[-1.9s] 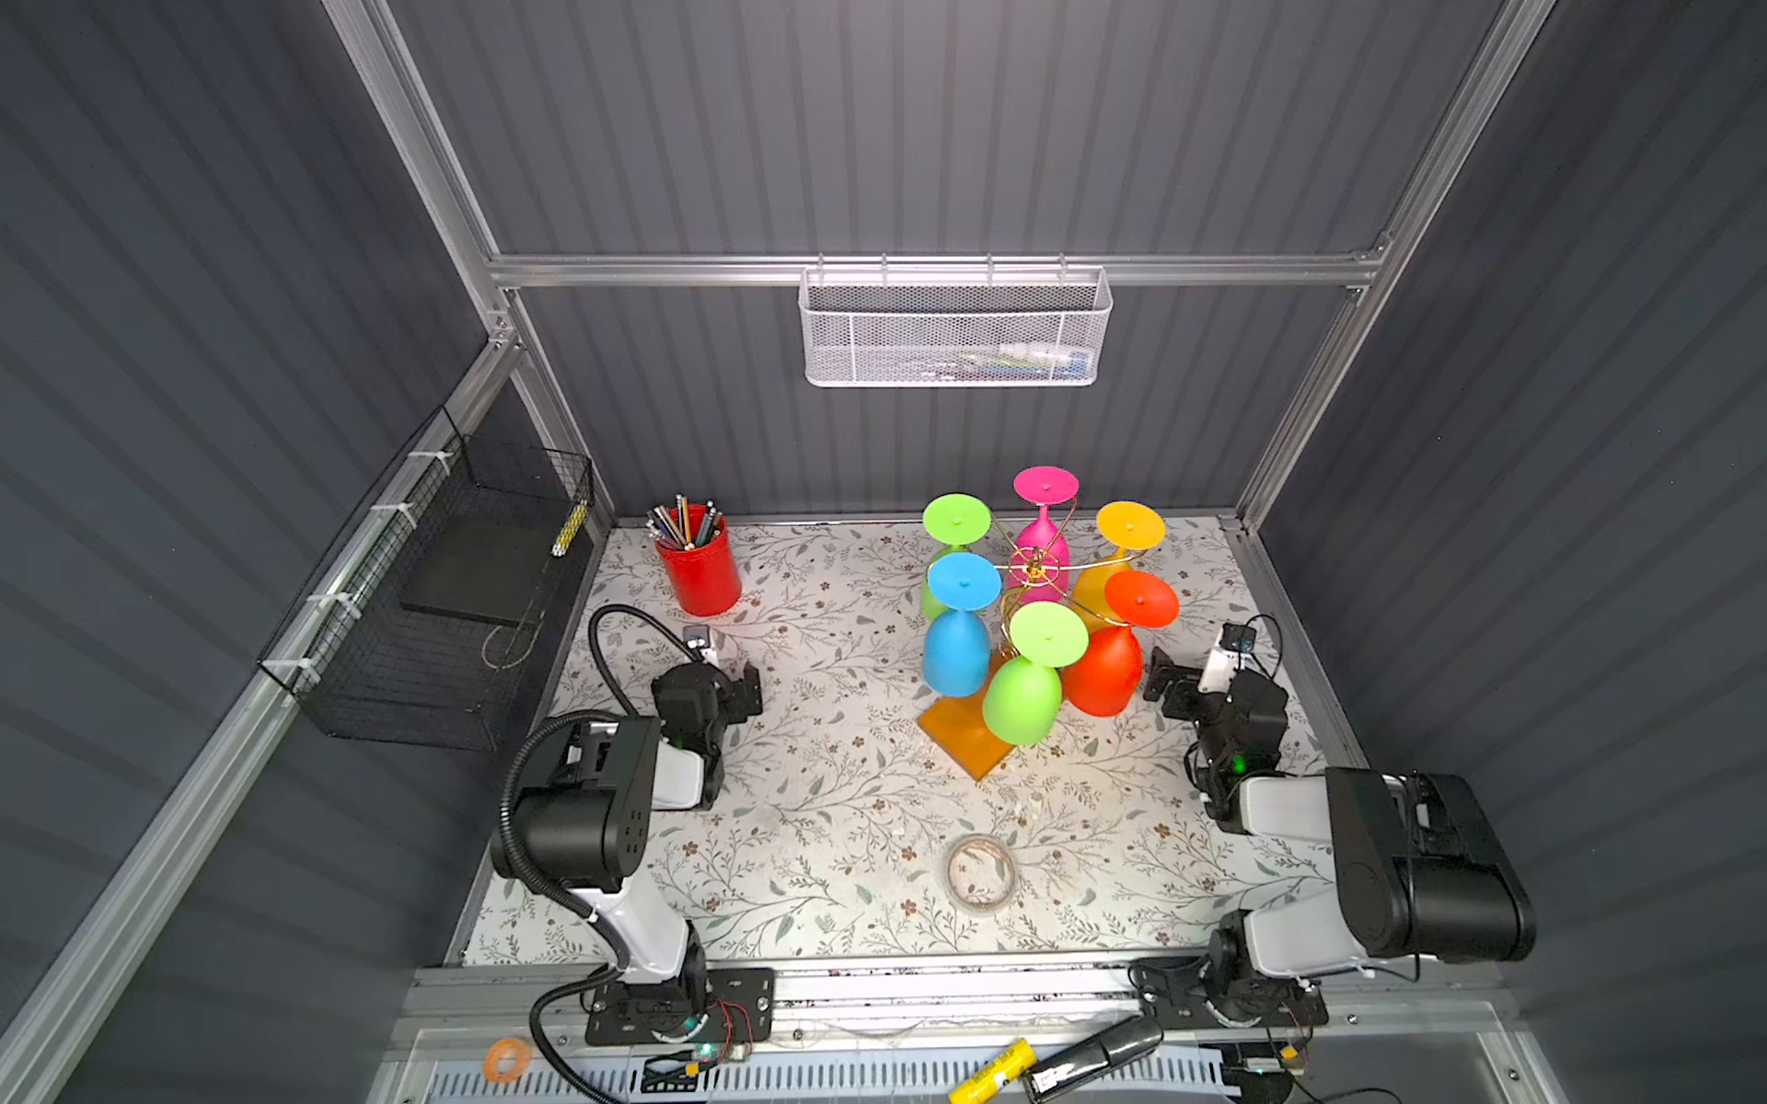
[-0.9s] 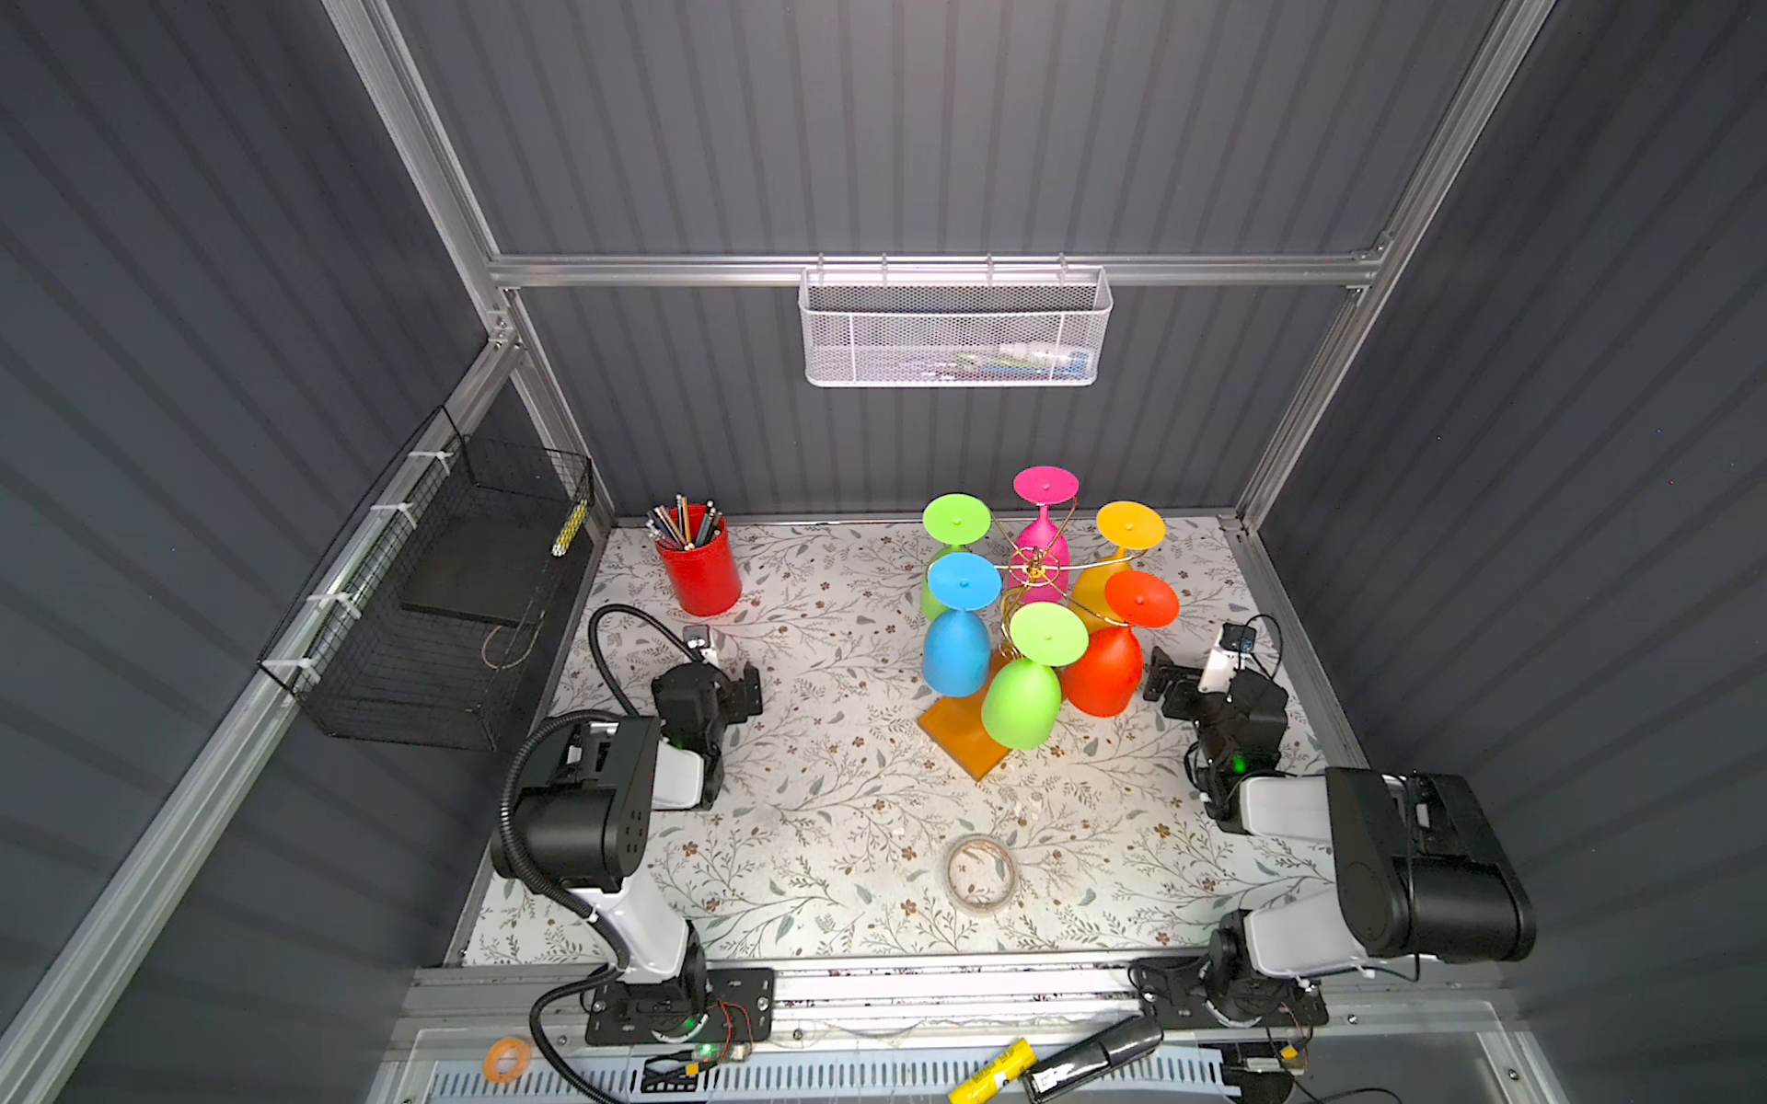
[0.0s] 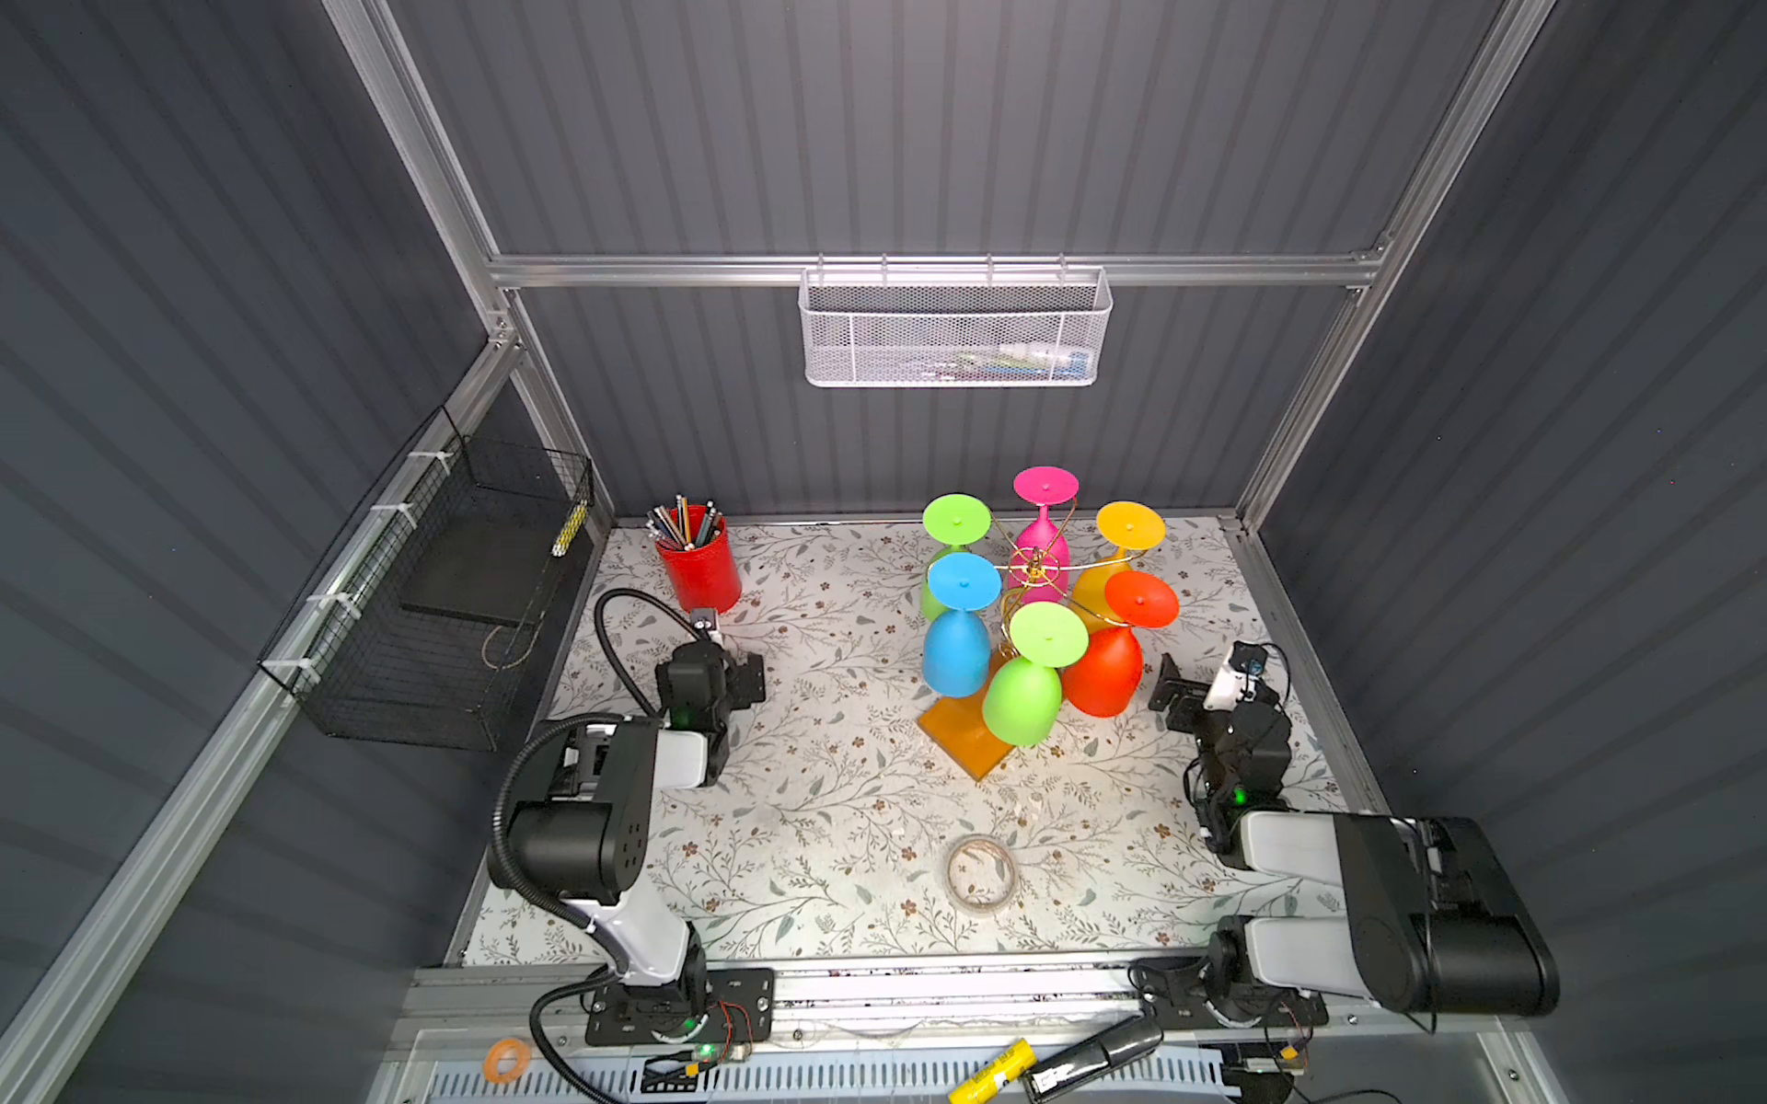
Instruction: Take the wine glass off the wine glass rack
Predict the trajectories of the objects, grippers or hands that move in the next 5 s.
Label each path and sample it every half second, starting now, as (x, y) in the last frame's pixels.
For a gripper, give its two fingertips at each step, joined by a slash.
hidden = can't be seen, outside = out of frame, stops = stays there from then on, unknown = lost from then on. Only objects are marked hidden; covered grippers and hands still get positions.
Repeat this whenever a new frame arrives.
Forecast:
gold wire glass rack with wooden base: (1011, 660) (1011, 660) (1011, 660) (1011, 660) (1011, 660) (1026, 647) (1056, 621) (1087, 604) (1103, 593) stops
red wine glass: (1115, 646) (1115, 646) (1115, 646) (1115, 646) (1115, 646) (1125, 636) (1148, 618) (1171, 608) (1185, 602) stops
green wine glass: (1033, 676) (1033, 676) (1033, 676) (1033, 676) (1033, 676) (1039, 663) (1058, 630) (1078, 606) (1091, 593) stops
blue wine glass: (961, 624) (961, 624) (961, 624) (961, 624) (961, 624) (974, 608) (1003, 574) (1032, 548) (1052, 535) stops
green wine glass: (953, 560) (953, 560) (953, 560) (953, 560) (953, 560) (972, 545) (1013, 518) (1056, 497) (1081, 487) stops
pink wine glass: (1041, 535) (1041, 535) (1041, 535) (1041, 535) (1041, 535) (1060, 526) (1107, 510) (1150, 501) (1174, 498) stops
yellow wine glass: (1113, 569) (1113, 569) (1113, 569) (1113, 569) (1113, 569) (1129, 562) (1165, 553) (1201, 549) (1223, 547) stops
robot's left gripper: (682, 663)/(747, 657) (684, 603)/(753, 588) (756, 658)/(814, 634) (851, 742)/(892, 724) (928, 752)/(956, 740) (949, 734)/(966, 725) (974, 699)/(990, 689) (1003, 666)/(1018, 656) (1021, 654)/(1037, 644) (970, 688)/(1005, 674) (909, 645)/(961, 649)
robot's right gripper: (1164, 658)/(1234, 669) (1236, 627)/(1308, 663) (1237, 643)/(1294, 691) (1173, 684)/(1206, 728) (1144, 705)/(1171, 749) (1141, 705)/(1168, 748) (1153, 688)/(1180, 731) (1176, 684)/(1202, 733) (1195, 689)/(1220, 739) (1234, 678)/(1260, 732) (1281, 608)/(1305, 653)

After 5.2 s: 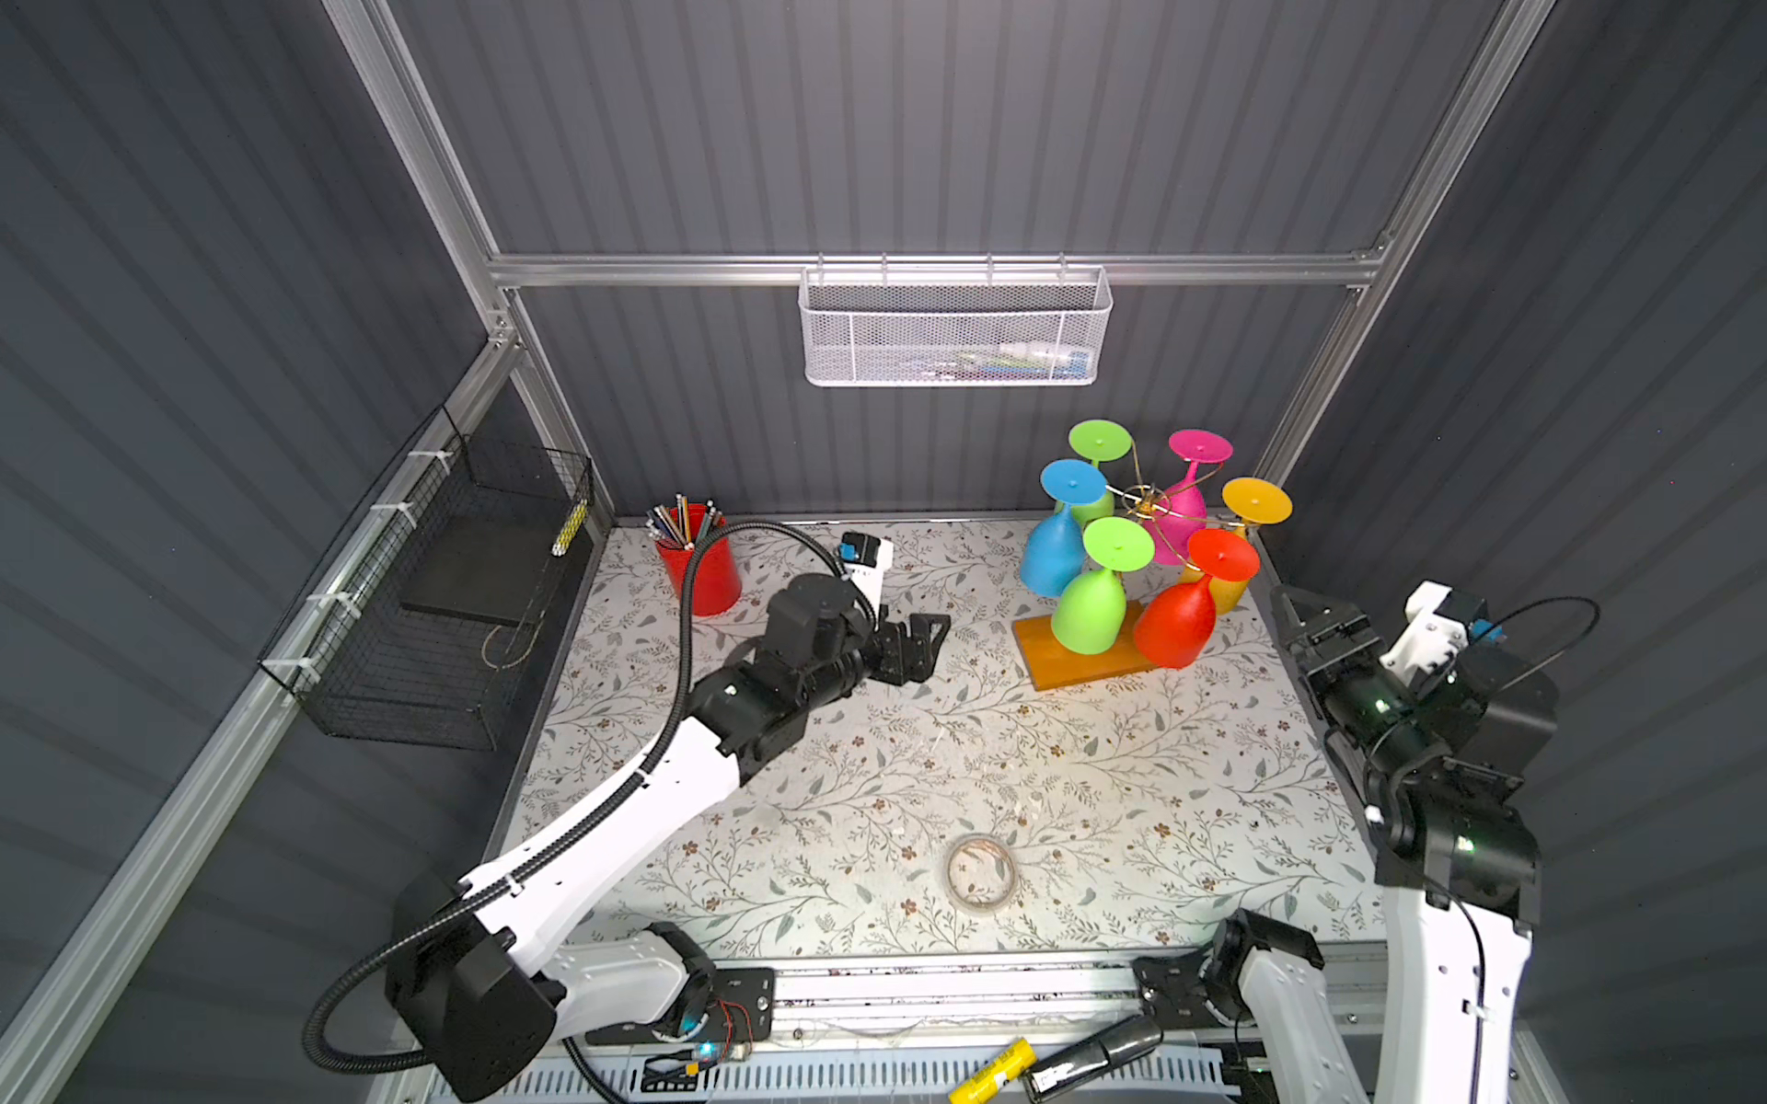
robot's right gripper: (1277, 590)/(1295, 633) (1276, 561)/(1278, 588) (1263, 556)/(1263, 581) (1257, 553)/(1256, 573) (1252, 551)/(1250, 566) (1245, 551)/(1245, 557) (1248, 552)/(1248, 554) (1240, 557)/(1240, 559) (1212, 558)/(1212, 560) (1217, 544)/(1217, 546) (1219, 532)/(1219, 533)

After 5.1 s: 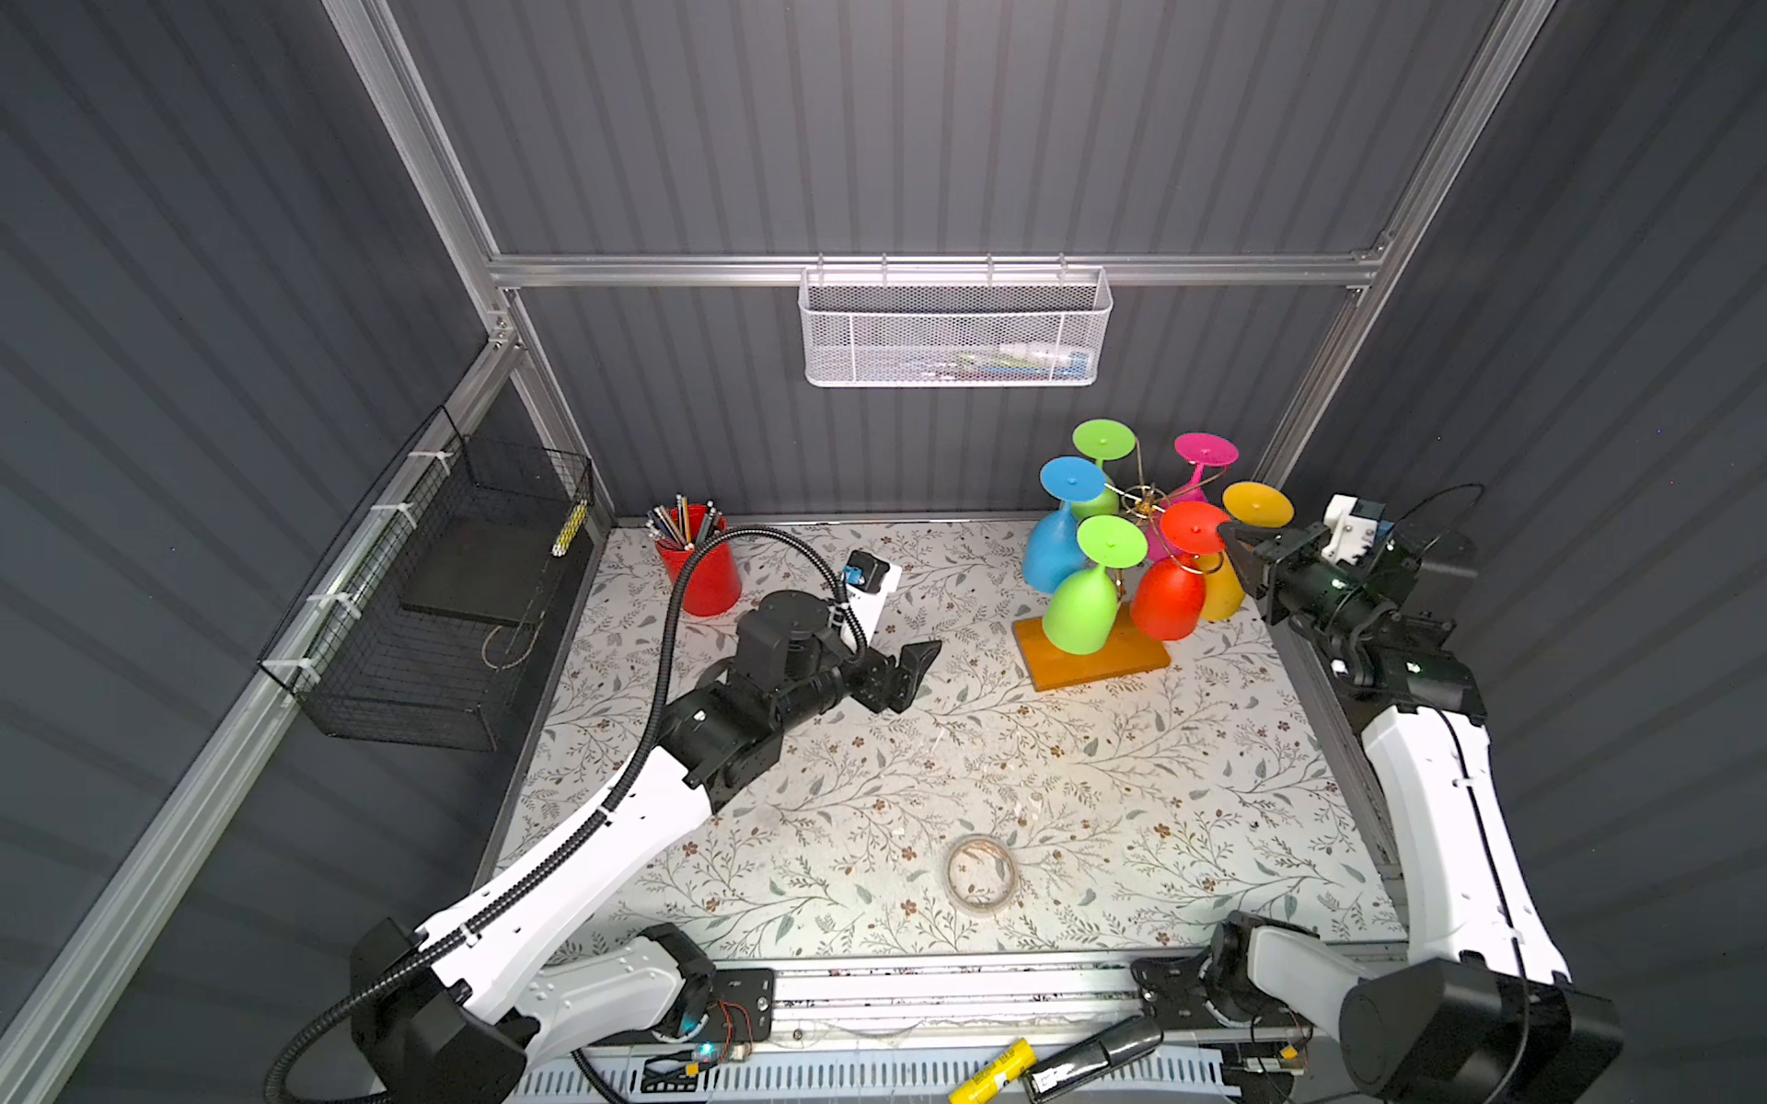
red wine glass: (1176, 571) (1207, 569) (1223, 596) (1226, 654) (1204, 704) (1082, 721) (961, 737) (912, 708) (892, 665) (883, 645) (875, 639)
robot's left gripper: (882, 612)/(939, 646) (882, 612)/(939, 646) (883, 614)/(940, 647) (884, 614)/(941, 648) (883, 623)/(940, 653) (845, 623)/(910, 635) (775, 668)/(838, 645) (774, 696)/(827, 657) (784, 715)/(825, 673) (792, 733)/(822, 687) (811, 721)/(825, 692)
robot's right gripper: (1221, 528)/(1221, 530) (1253, 524)/(1253, 526) (1270, 555)/(1270, 557) (1277, 617)/(1278, 618) (1246, 679)/(1247, 680) (1123, 711)/(1124, 711) (954, 742)/(955, 740) (891, 745)/(892, 743) (863, 723)/(865, 720) (845, 712)/(846, 710) (835, 716)/(836, 714)

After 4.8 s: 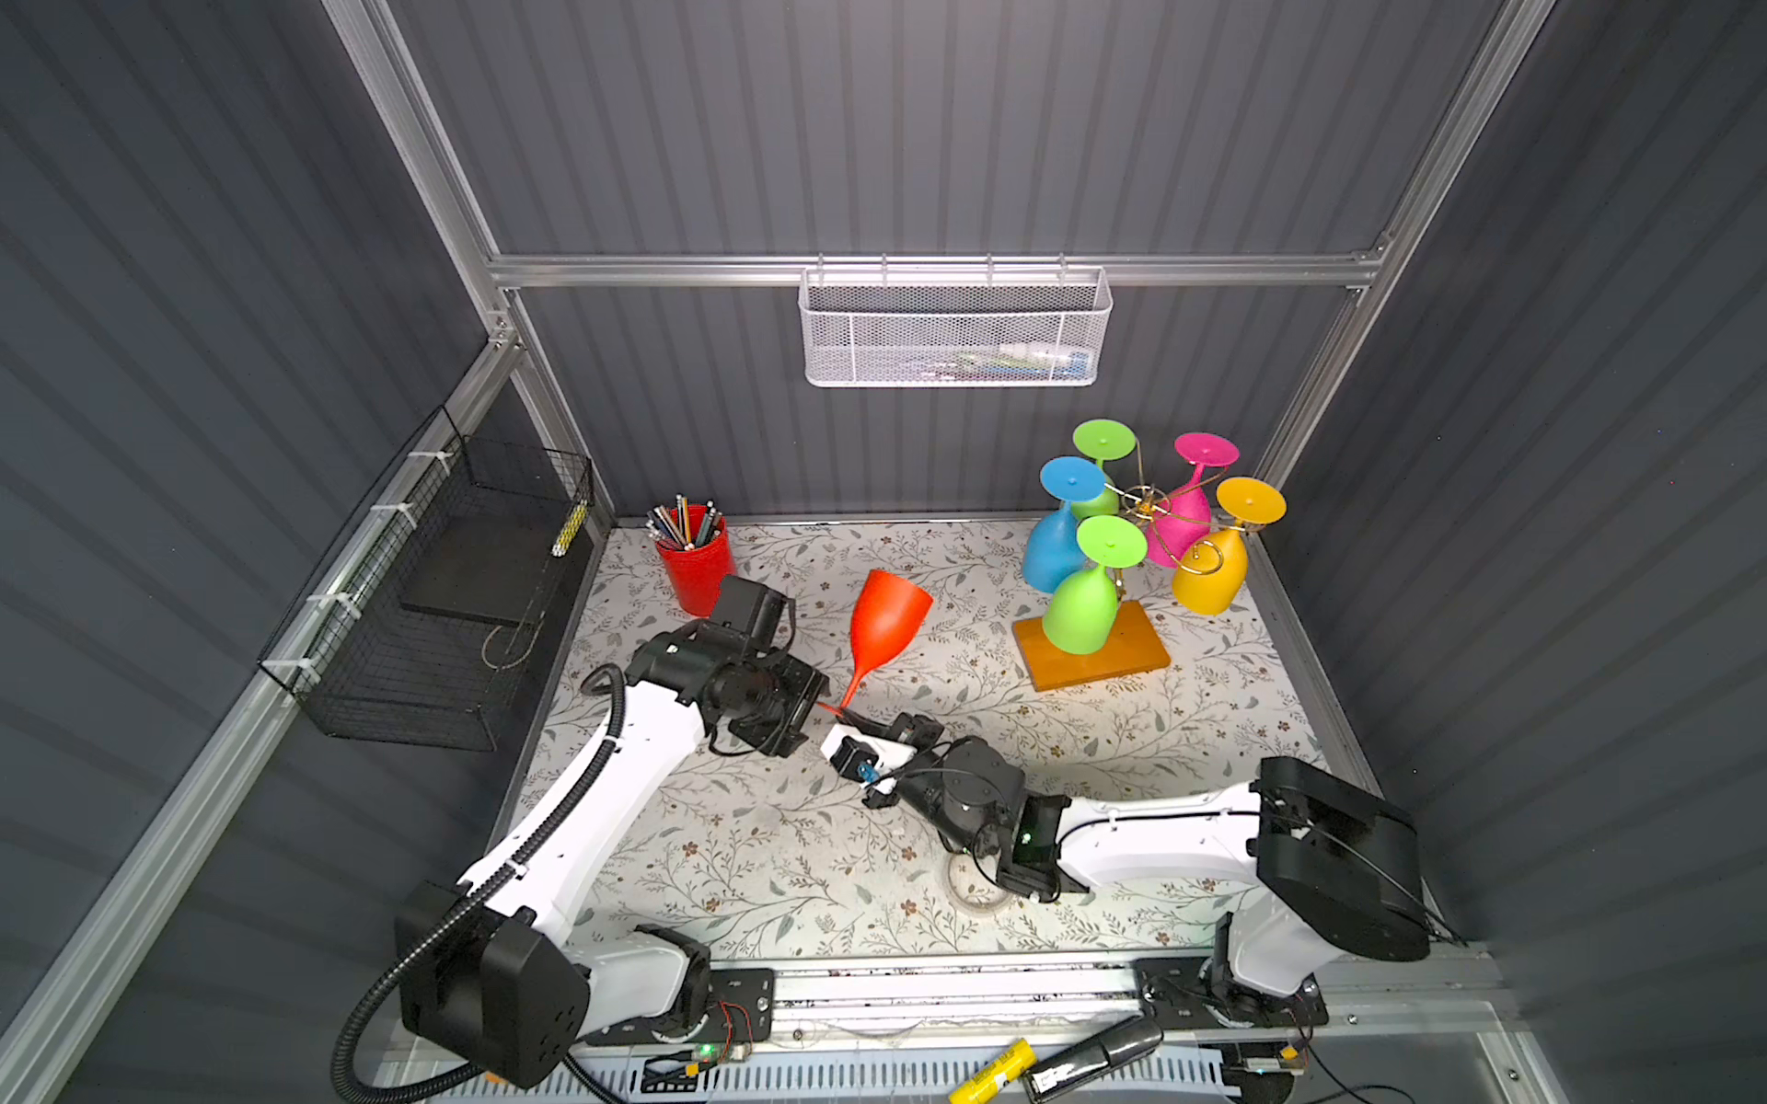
red wine glass: (878, 640) (870, 638) (860, 646) (850, 655) (852, 665) (864, 662) (864, 660) (861, 660) (862, 656) (882, 639) (900, 618)
robot's left gripper: (805, 734)/(825, 694) (814, 711)/(820, 697) (815, 705)/(816, 702) (801, 707)/(802, 704) (801, 713)/(802, 711) (818, 693)/(819, 691) (823, 683)/(824, 681) (825, 682)/(826, 680) (820, 688)/(828, 673) (798, 709)/(830, 663) (761, 704)/(812, 670)
robot's right gripper: (838, 714)/(839, 712) (831, 713)/(832, 711) (829, 718)/(830, 716) (828, 738)/(842, 710) (874, 735)/(905, 683) (896, 666)/(929, 636) (865, 650)/(893, 632) (855, 648)/(869, 640) (853, 649)/(854, 648) (868, 633)/(870, 632) (881, 615)/(882, 614)

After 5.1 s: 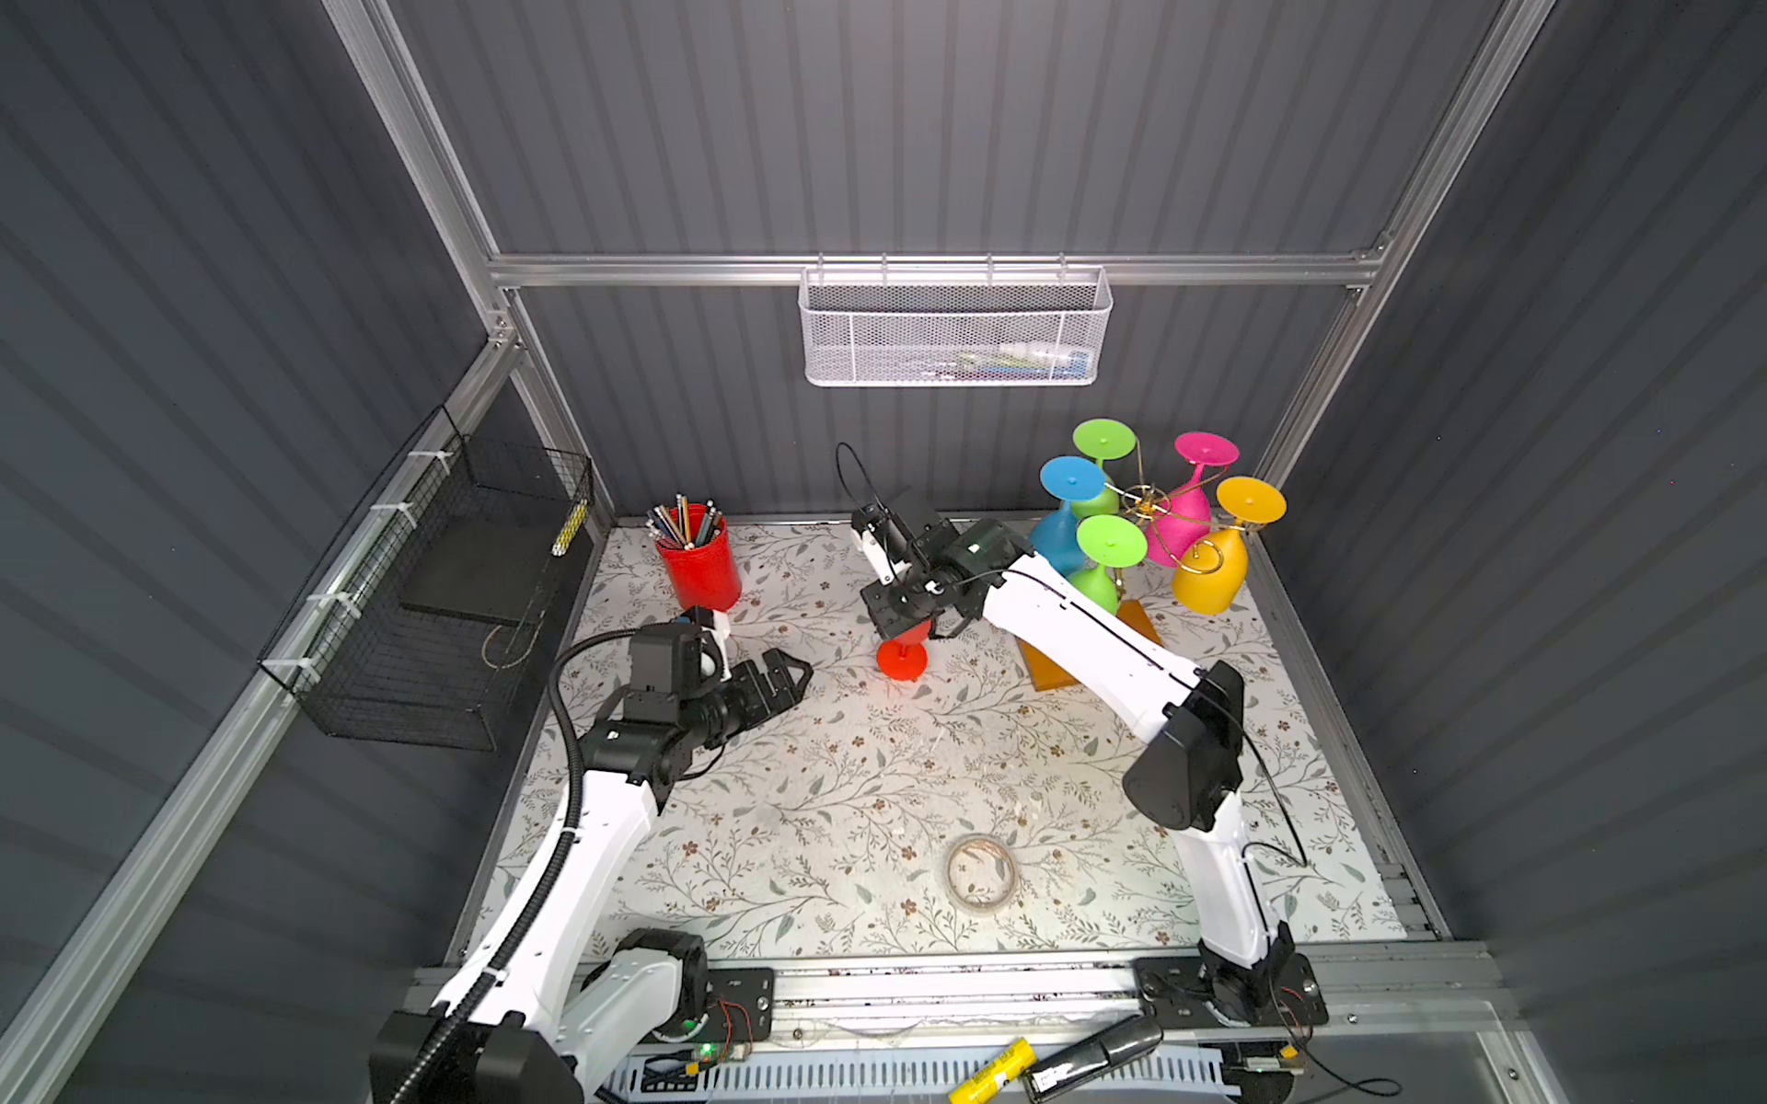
red wine glass: (903, 615) (912, 601) (917, 599) (914, 587) stops
robot's left gripper: (755, 701)/(808, 670) (734, 676)/(800, 658) (756, 682)/(825, 674) (754, 683)/(824, 674) (758, 682)/(827, 673) (764, 677)/(832, 667) (761, 668)/(830, 657) (770, 662)/(838, 647) (893, 612)/(948, 592) (999, 557)/(1038, 530) (1030, 536)/(1057, 507)
robot's right gripper: (880, 610)/(882, 609) (894, 593)/(896, 593) (893, 597)/(895, 596) (895, 583)/(896, 583) (892, 567)/(893, 567) (889, 566)/(902, 557) (874, 560)/(909, 538) (911, 508)/(962, 474) (1149, 566)/(1221, 557) (1181, 657)/(1239, 663) (1078, 730)/(1126, 721)

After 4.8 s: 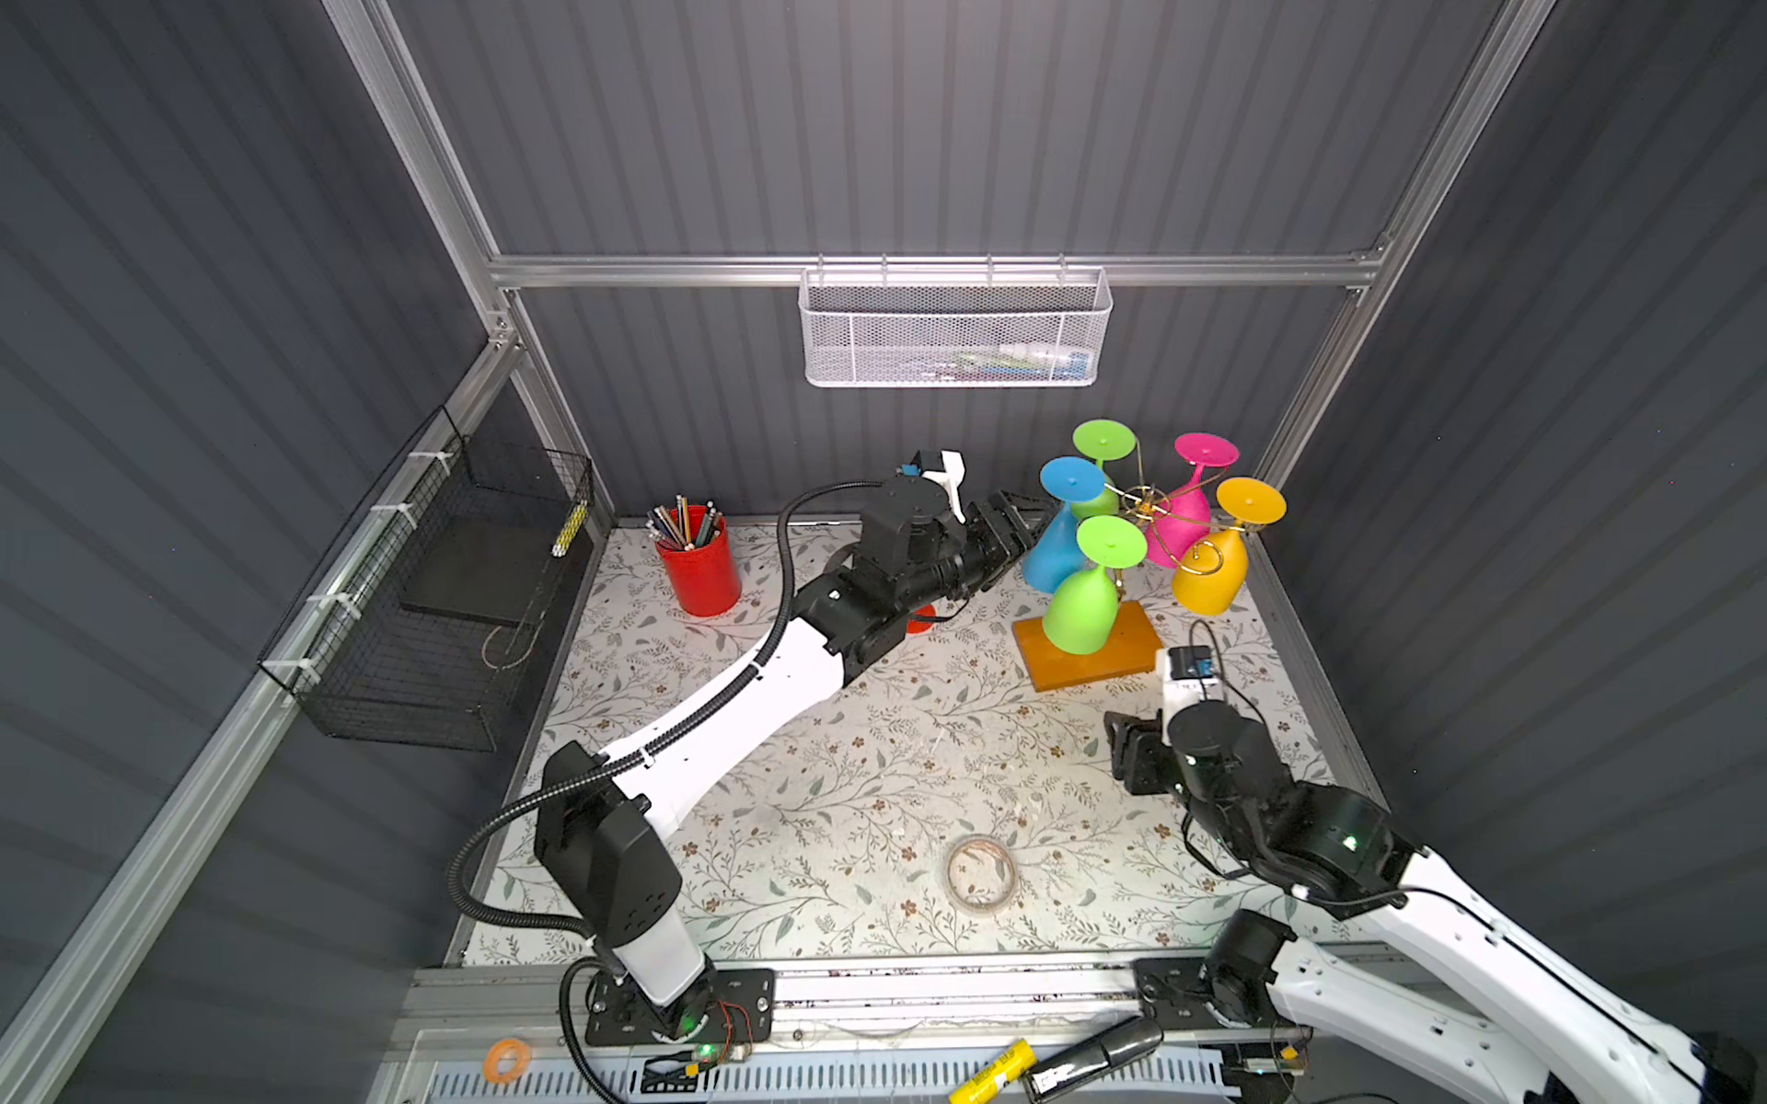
robot's left gripper: (1025, 535)/(1054, 505) (1049, 543)/(1073, 513) (1067, 543)/(1083, 519) (1078, 540)/(1092, 520) (1081, 536)/(1088, 526) (1087, 536)/(1089, 532) (1088, 534)/(1089, 533) (1089, 528)/(1090, 526) (1090, 520)/(1091, 518) (1083, 531)/(1085, 529) (1065, 524)/(1066, 523)
robot's right gripper: (1108, 715)/(1157, 713) (1063, 725)/(1110, 707) (1073, 699)/(1124, 679) (1086, 687)/(1140, 668) (1083, 688)/(1137, 669) (1078, 689)/(1131, 670) (1078, 688)/(1132, 670) (1086, 688)/(1141, 670) stops

